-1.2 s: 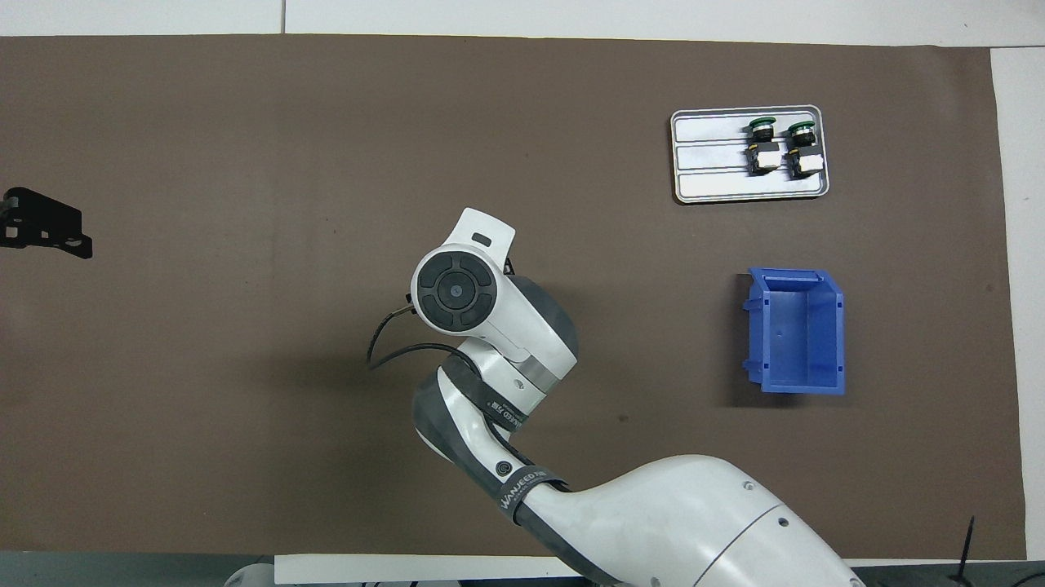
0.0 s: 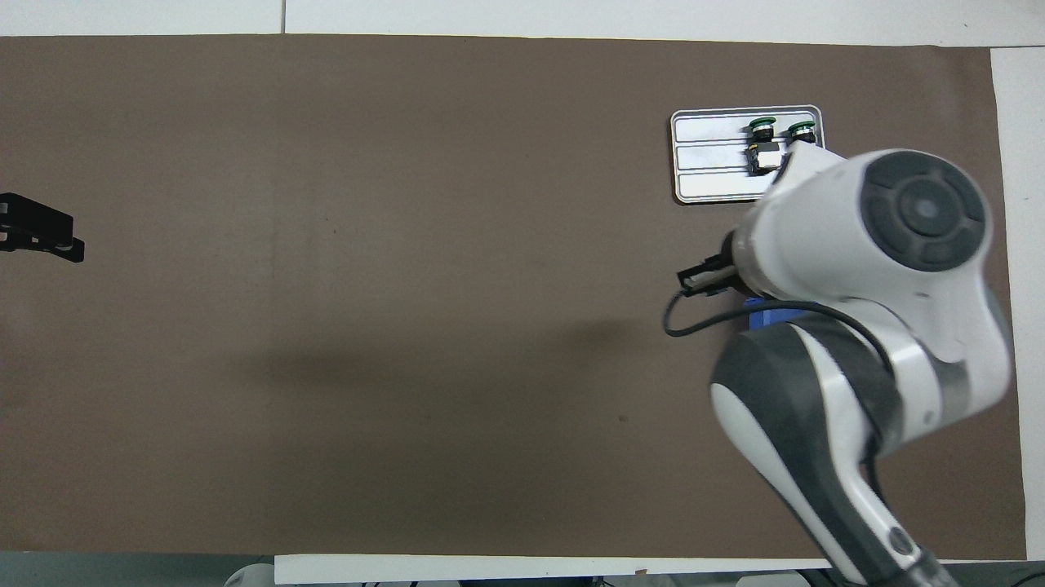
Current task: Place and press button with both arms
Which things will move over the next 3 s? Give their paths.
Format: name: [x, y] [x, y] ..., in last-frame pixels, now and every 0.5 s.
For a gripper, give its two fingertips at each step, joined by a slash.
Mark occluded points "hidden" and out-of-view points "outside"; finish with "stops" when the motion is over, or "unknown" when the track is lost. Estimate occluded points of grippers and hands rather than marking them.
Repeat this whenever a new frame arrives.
robot's right gripper: [720, 266]/[695, 275] [795, 307]/[773, 313] [802, 309]/[780, 314] [815, 314]/[794, 318] [831, 305]/[777, 316] [911, 270]/[838, 286] outside/[962, 261]

